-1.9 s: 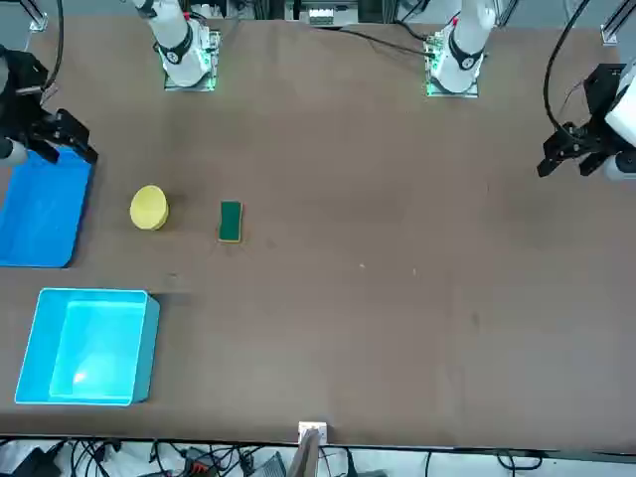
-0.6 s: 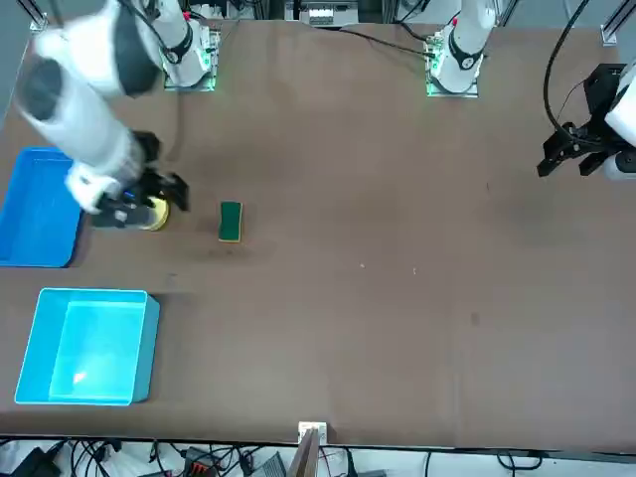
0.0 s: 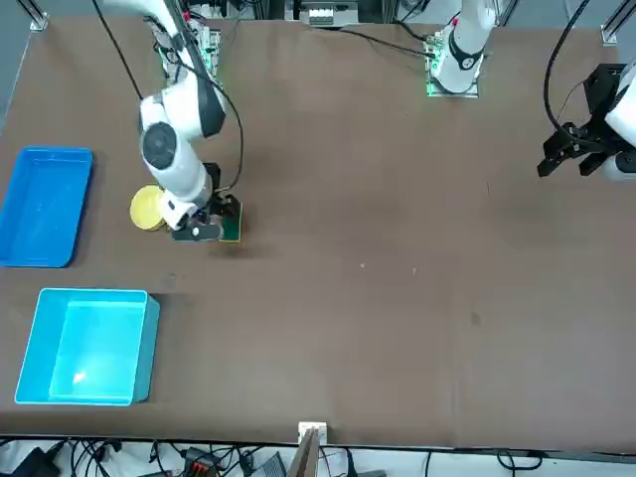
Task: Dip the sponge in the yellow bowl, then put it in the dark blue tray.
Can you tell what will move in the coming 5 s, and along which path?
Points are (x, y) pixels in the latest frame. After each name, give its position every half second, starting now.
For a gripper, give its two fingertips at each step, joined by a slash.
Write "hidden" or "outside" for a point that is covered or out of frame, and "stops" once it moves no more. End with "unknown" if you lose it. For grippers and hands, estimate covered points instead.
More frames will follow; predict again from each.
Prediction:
green and yellow sponge: (231, 222) (231, 222) (231, 222) (231, 222) (231, 222) (227, 219) (194, 203) (156, 193) (146, 193) (145, 196) (147, 202)
left gripper: (237, 214)/(210, 213) (243, 218)/(217, 218) (245, 219)/(217, 219) (246, 220)/(218, 220) (244, 220)/(220, 220) (239, 216)/(217, 216) (208, 202)/(186, 202) (172, 194)/(151, 195) (161, 195)/(142, 196) (160, 198)/(141, 199) (160, 205)/(142, 205)

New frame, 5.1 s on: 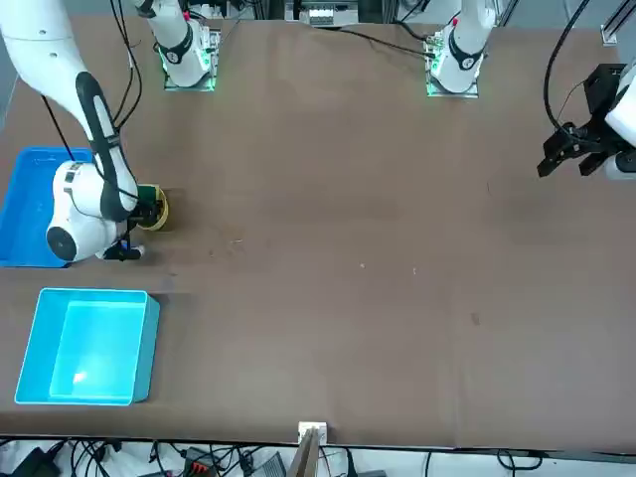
green and yellow sponge: (147, 204) (149, 206) (148, 205) (144, 201) (138, 192) (137, 191) (138, 191) (140, 192) (142, 193) (132, 191) (100, 186)
left gripper: (160, 207)/(142, 207) (162, 209)/(144, 209) (161, 209)/(144, 208) (159, 206)/(141, 205) (154, 199)/(136, 197) (154, 197)/(135, 196) (155, 197)/(136, 196) (157, 197)/(138, 197) (157, 197)/(139, 196) (147, 195)/(130, 193) (115, 190)/(99, 186)

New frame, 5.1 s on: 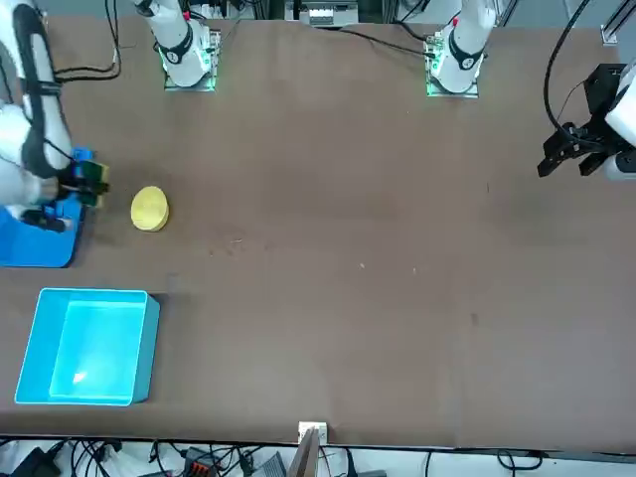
green and yellow sponge: (92, 185) (46, 177) (36, 188) (40, 196) (44, 198) stops
left gripper: (107, 189)/(91, 184) (64, 181)/(48, 174) (53, 190)/(37, 184) (56, 198)/(40, 192) (60, 200)/(44, 194) (46, 199)/(31, 192) (27, 199)/(12, 190) (15, 200)/(2, 191) (8, 203)/(0, 195) (52, 189)/(16, 188) (79, 164)/(37, 166)

